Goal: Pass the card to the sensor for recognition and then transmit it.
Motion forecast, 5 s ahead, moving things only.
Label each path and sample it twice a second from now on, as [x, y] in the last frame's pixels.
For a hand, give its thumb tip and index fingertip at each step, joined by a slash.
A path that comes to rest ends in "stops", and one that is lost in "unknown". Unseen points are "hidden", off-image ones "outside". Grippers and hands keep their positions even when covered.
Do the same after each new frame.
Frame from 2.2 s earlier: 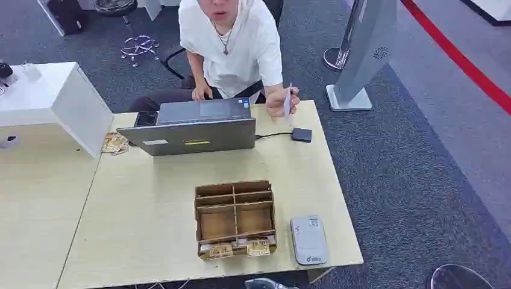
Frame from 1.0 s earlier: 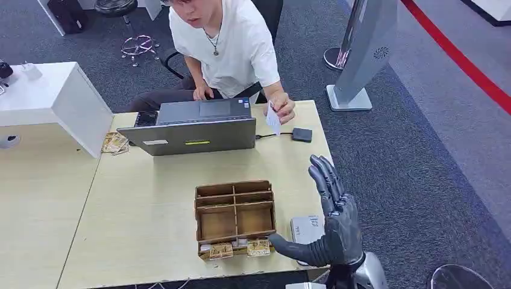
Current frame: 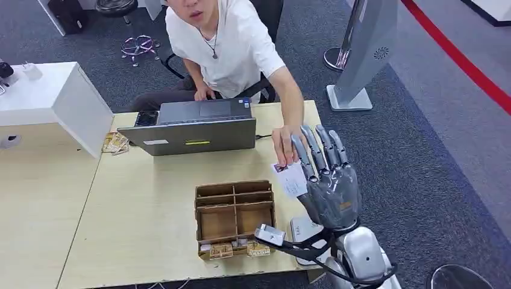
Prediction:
white ID card: [291, 178] [295, 169] hidden [304, 195] [319, 217] [317, 227] [314, 234] [313, 239] [315, 242] [315, 239] [319, 239]
robot hand: [294, 190]/[294, 137] [293, 172]/[293, 157] [302, 170]/[302, 162] [303, 196]/[304, 188] [323, 216]/[325, 208] [322, 224]/[325, 216] [318, 231]/[321, 222] [318, 234]/[320, 226] [321, 236]/[323, 228] [323, 236]/[323, 228] [326, 233]/[327, 225]
human hand on the right: [279, 157]/[283, 165] [281, 149]/[287, 155] [282, 140]/[287, 151] [208, 58]/[202, 68] [225, 87]/[223, 94] stops

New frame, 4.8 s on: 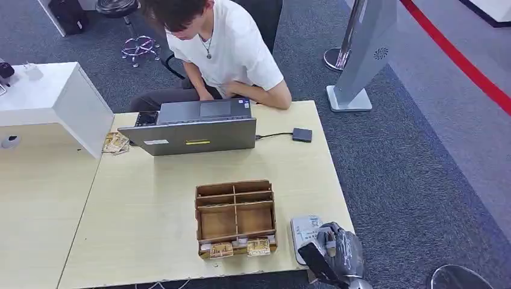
white ID card: [315, 239] [324, 240] [347, 224] [359, 209] [350, 191] [322, 172] [295, 154] [250, 89] [210, 73] [216, 80] [216, 82]
robot hand: [323, 234]/[323, 227] [331, 232]/[333, 224] [345, 224]/[348, 216] [356, 210]/[359, 204] [347, 192]/[351, 187] [318, 183]/[320, 168] [290, 174]/[289, 149] [269, 184]/[271, 141] [251, 215]/[267, 158] [248, 226]/[267, 168] [250, 227]/[258, 173]
human hand on the right: [226, 86]/[224, 95] [228, 85]/[226, 94] [223, 78]/[222, 89] [229, 61]/[223, 55] [331, 136]/[310, 155] [312, 138]/[301, 153] [293, 140]/[292, 152] [255, 83]/[242, 91] [209, 68]/[201, 71] [214, 76]/[211, 81] [216, 77]/[212, 82]
human hand on the left: [212, 99]/[207, 104] [213, 99]/[208, 104] [213, 99]/[208, 104] [214, 99]/[208, 104] [215, 99]/[209, 104] [215, 99]/[210, 104] [215, 99]/[210, 104] [215, 99]/[209, 104] [213, 98]/[207, 104] [159, 99]/[156, 108] [144, 103]/[138, 112]

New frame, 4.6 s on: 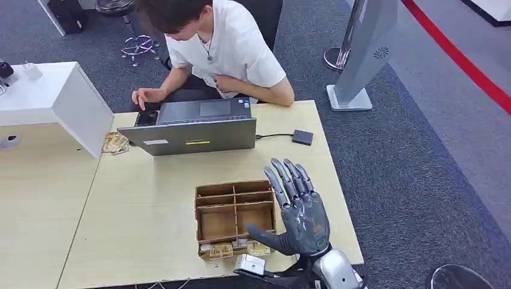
white ID card: [219, 82] [215, 82] [212, 82] [214, 81] [214, 81] [214, 81] [212, 79] [208, 73] [204, 66] [237, 64] [265, 111]
yellow patterned card: [253, 193] [253, 193] [253, 193] [253, 193] [253, 193] [253, 193] [254, 193] [256, 191] [259, 188] [259, 180] [256, 164]
robot hand: [248, 227]/[267, 169] [250, 227]/[255, 174] [252, 227]/[244, 179] [253, 222]/[244, 180] [254, 214]/[248, 186] [255, 212]/[251, 190] [257, 210]/[255, 189] [259, 204]/[258, 187] [261, 198]/[261, 184] [261, 189]/[262, 178] [259, 172]/[261, 161]
human hand on the right: [218, 77]/[216, 83] [216, 77]/[212, 82] [214, 77]/[208, 81] [216, 76]/[211, 81] [216, 76]/[212, 81] [216, 76]/[211, 81] [214, 75]/[208, 79] [210, 69]/[203, 74] [206, 63]/[197, 68] [244, 59]/[227, 69] [269, 108]/[247, 112]
human hand on the left: [146, 100]/[143, 109] [144, 103]/[137, 113] [141, 107]/[131, 117] stops

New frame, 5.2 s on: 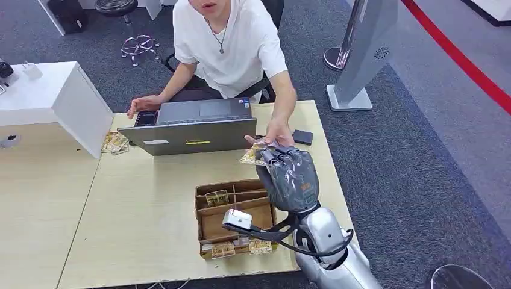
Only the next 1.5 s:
white ID card: [267, 143] [269, 136] [281, 98] [216, 77]
yellow patterned card: [255, 156] [260, 148] [280, 100] hidden
robot hand: [259, 164]/[261, 152] [263, 160]/[264, 145] [253, 174]/[264, 128] [257, 205]/[283, 138]
human hand on the right: [268, 141]/[247, 138] [274, 138]/[253, 136] [279, 95]/[265, 100] [218, 74]/[213, 82]

